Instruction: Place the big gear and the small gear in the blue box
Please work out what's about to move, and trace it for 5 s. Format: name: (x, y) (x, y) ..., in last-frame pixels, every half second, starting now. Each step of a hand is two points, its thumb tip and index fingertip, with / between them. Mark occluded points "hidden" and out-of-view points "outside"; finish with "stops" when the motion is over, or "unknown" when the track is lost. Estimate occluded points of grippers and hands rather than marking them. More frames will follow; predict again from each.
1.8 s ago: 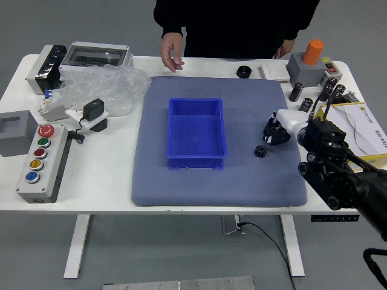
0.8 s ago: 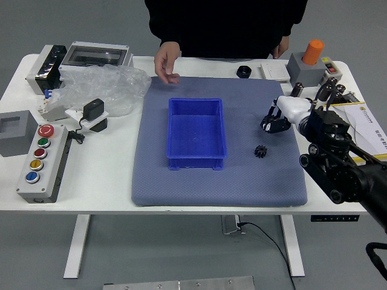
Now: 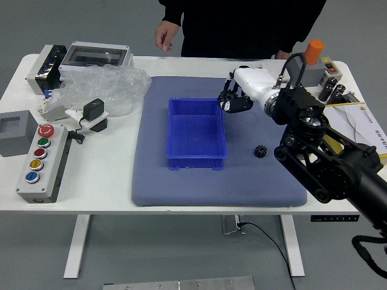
big black gear: (227, 101) (188, 129) (189, 146) stops
white and black robot hand: (221, 105)/(220, 99) (183, 132)/(182, 126) (172, 135)/(181, 97) (202, 111)/(213, 71) (234, 127)/(244, 97) (253, 141)/(262, 118) (251, 150)/(259, 131) (250, 155)/(255, 139) (252, 158)/(255, 144) (254, 157)/(253, 145) (256, 156)/(254, 146)
human hand on the left: (165, 49)/(169, 51) (171, 49)/(174, 51) (169, 51)/(170, 56) (172, 54)/(171, 59) (180, 52)/(180, 57) (184, 51)/(184, 56) (181, 52)/(181, 57) (175, 50)/(174, 54) (165, 46)/(165, 48) stops
human hand on the right: (276, 58)/(281, 61) (272, 57)/(277, 60) (251, 56)/(255, 57) (253, 47)/(255, 51) (260, 48)/(263, 51) (264, 51)/(268, 52) (263, 55)/(268, 56) (261, 57)/(266, 59) stops

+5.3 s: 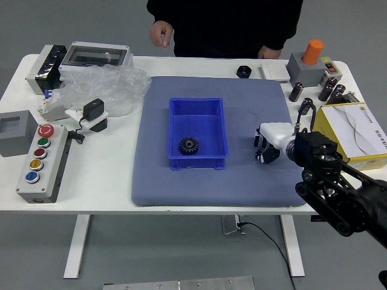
white and black robot hand: (258, 156)/(255, 146) (258, 152)/(256, 140) (259, 155)/(256, 143) (246, 152)/(255, 138) (247, 159)/(258, 145) (253, 159)/(258, 148) (261, 159)/(259, 148) (261, 159)/(258, 147) (260, 157)/(258, 144) (261, 150)/(259, 133) (265, 143)/(267, 124)
human hand on the left: (166, 45)/(166, 48) (165, 45)/(165, 47) (164, 45)/(164, 47) (165, 45)/(164, 48) (163, 45)/(163, 47) (160, 46)/(159, 51) (158, 44)/(157, 50) (160, 42)/(160, 49) (159, 42)/(161, 49) (161, 42)/(163, 48) (163, 40)/(166, 48)

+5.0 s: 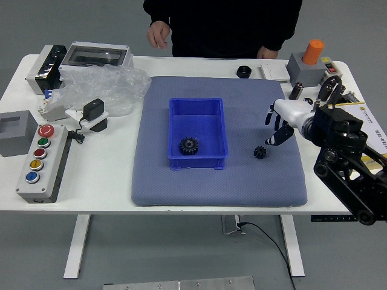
small black gear: (260, 152) (260, 152) (260, 152) (260, 152) (260, 152) (260, 153) (260, 153) (261, 154) (260, 150) (255, 127) (212, 116)
white and black robot hand: (265, 143)/(267, 124) (253, 145)/(264, 120) (250, 155)/(259, 126) (250, 159)/(257, 136) (252, 156)/(257, 141) (253, 159)/(254, 145) (256, 159)/(256, 146) (257, 158)/(258, 147) (256, 153)/(258, 143) (251, 130)/(253, 120) (209, 120)/(210, 109)
human hand on the left: (163, 40)/(166, 48) (165, 20)/(159, 31) outside outside outside outside outside outside outside outside (184, 11)/(180, 28)

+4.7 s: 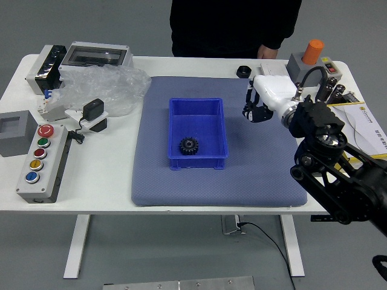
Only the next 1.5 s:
small black gear: (249, 111) (187, 119) (179, 149) (179, 155)
white and black robot hand: (246, 114)/(247, 104) (184, 124)/(185, 112) (172, 133)/(178, 106) (193, 114)/(204, 79)
human hand on the left: outside (184, 11)/(180, 28) (184, 24)/(184, 35) (174, 33)/(171, 37)

